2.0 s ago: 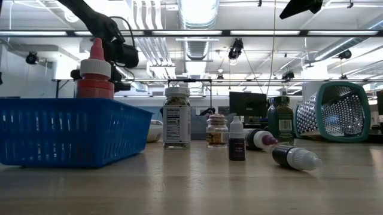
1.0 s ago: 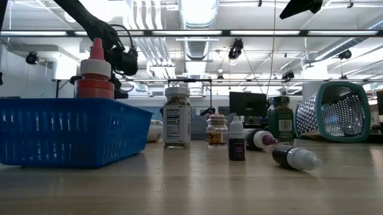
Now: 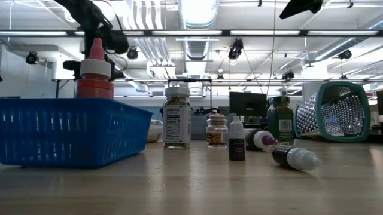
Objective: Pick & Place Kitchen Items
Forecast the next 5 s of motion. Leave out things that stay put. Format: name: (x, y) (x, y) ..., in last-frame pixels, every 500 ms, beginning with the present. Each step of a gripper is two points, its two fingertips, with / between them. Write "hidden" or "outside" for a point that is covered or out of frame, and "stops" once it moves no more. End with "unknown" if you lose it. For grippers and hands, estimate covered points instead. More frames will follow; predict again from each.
robot's left gripper: (87, 92)/(101, 95) (97, 71)/(109, 68) (100, 61)/(109, 56) (89, 60)/(97, 54) (82, 58)/(95, 55) (112, 68)/(125, 68) (120, 78)/(135, 80) (125, 89)/(141, 92) (130, 98)/(149, 100) (134, 89)/(151, 92) (124, 91)/(143, 94)

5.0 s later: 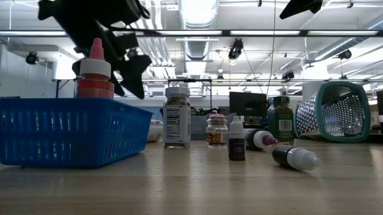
tan bottle with white label: (145, 131) (145, 131) (145, 131) (145, 131) (145, 131) (145, 131) (145, 131) (145, 131) (144, 121) (142, 109) (141, 78)
robot's left gripper: (124, 91)/(143, 94) (130, 85)/(148, 83) (129, 97)/(146, 97) (126, 116)/(146, 116) (126, 128)/(148, 129) (127, 132)/(150, 134) (128, 131)/(151, 133) (132, 132)/(150, 134) (139, 129)/(154, 130) (138, 117)/(145, 122) (140, 78)/(142, 79)

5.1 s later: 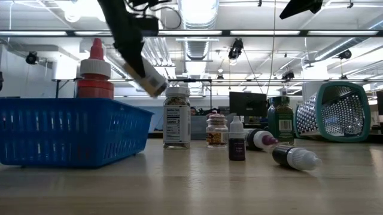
tan bottle with white label: (141, 72) (161, 66) (181, 82) (183, 100) (183, 111) (177, 119) (175, 121) (170, 118) stops
robot's left gripper: (143, 73)/(144, 74) (163, 69)/(164, 69) (177, 84)/(180, 85) (176, 98)/(181, 98) (179, 109)/(185, 109) (171, 112)/(177, 112) (165, 113)/(173, 113) (168, 107)/(175, 106) (166, 109)/(173, 108) (165, 115)/(172, 114) (164, 117)/(170, 116)

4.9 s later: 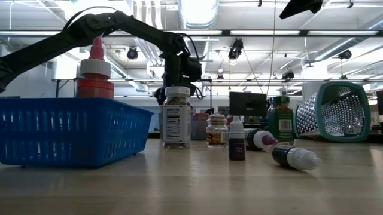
robot's left gripper: (164, 117)/(171, 116) (160, 116)/(165, 116) (161, 116)/(166, 116) (163, 116)/(169, 116) (166, 95)/(173, 93) (174, 74)/(181, 71) (167, 67)/(178, 68) (161, 81)/(170, 78) (147, 69)/(151, 66) (151, 60)/(153, 56) (164, 81)/(165, 80)

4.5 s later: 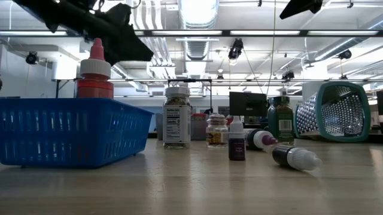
robot's left gripper: (151, 60)/(153, 56) (164, 81)/(165, 80) (175, 102)/(175, 102) (176, 109)/(176, 109) (172, 113)/(172, 113) (170, 111)/(170, 111) (169, 114)/(169, 114) (149, 71)/(149, 71) (125, 63)/(132, 61) (120, 70)/(132, 67) (104, 77)/(122, 73)

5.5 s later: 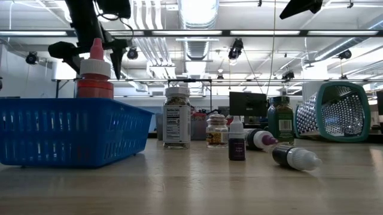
robot's left gripper: (89, 83)/(118, 80) (74, 95)/(107, 98) (72, 111)/(106, 114) (69, 116)/(103, 118) (71, 125)/(104, 126) (70, 135)/(103, 135) (71, 138)/(103, 138) (73, 138)/(105, 137) (74, 137)/(105, 137) (83, 132)/(112, 130) (106, 120)/(131, 116)

